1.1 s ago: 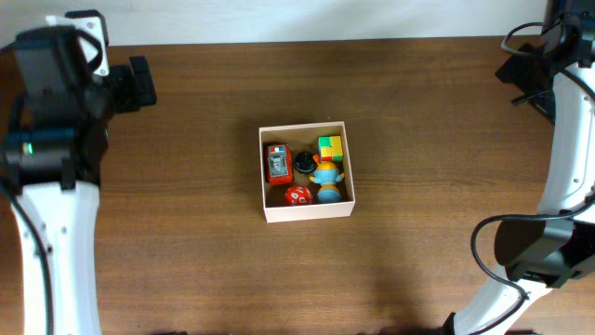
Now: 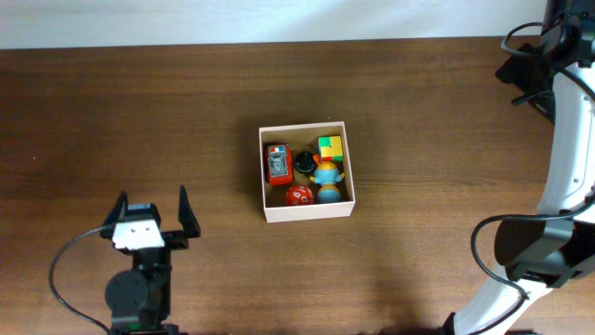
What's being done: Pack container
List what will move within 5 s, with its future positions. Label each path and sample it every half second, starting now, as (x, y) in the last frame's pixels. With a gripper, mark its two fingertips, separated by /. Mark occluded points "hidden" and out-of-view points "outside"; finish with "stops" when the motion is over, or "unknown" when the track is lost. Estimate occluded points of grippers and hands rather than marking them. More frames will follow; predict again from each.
robot's left gripper: (127, 191)/(182, 186) (139, 208)/(191, 205) (144, 213)/(196, 213) stops
robot's right gripper: (514, 81)/(556, 115) (514, 81)/(556, 115) (514, 81)/(556, 115) (514, 81)/(556, 115) (514, 81)/(556, 115) (514, 80)/(556, 114) (488, 62)/(545, 99) (477, 105)/(530, 133) (462, 150)/(515, 161) (439, 185)/(489, 188) (419, 202)/(467, 200)

